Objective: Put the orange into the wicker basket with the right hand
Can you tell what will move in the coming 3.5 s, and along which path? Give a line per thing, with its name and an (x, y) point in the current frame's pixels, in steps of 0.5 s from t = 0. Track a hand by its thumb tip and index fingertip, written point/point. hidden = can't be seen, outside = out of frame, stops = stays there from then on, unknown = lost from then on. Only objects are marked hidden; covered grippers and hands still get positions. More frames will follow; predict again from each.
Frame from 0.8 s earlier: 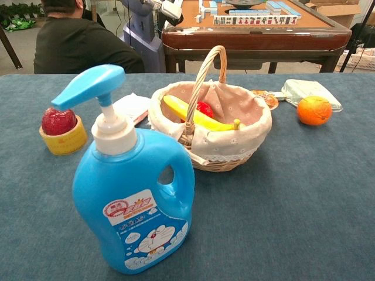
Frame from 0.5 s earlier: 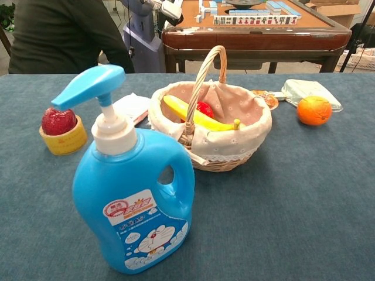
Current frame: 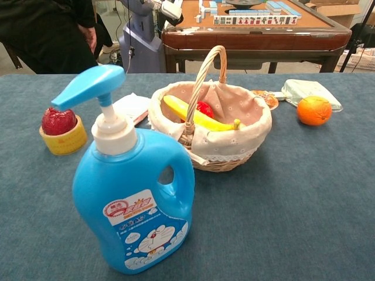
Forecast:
orange: (314, 111) (314, 111) (314, 111) (314, 111) (310, 105) (301, 75) (273, 82) (240, 102)
right robot hand: outside outside (371, 113)/(345, 71) (333, 115)/(314, 85) (319, 111)/(304, 89) (314, 83)/(293, 57) (294, 82)/(266, 47) (295, 80)/(263, 37)

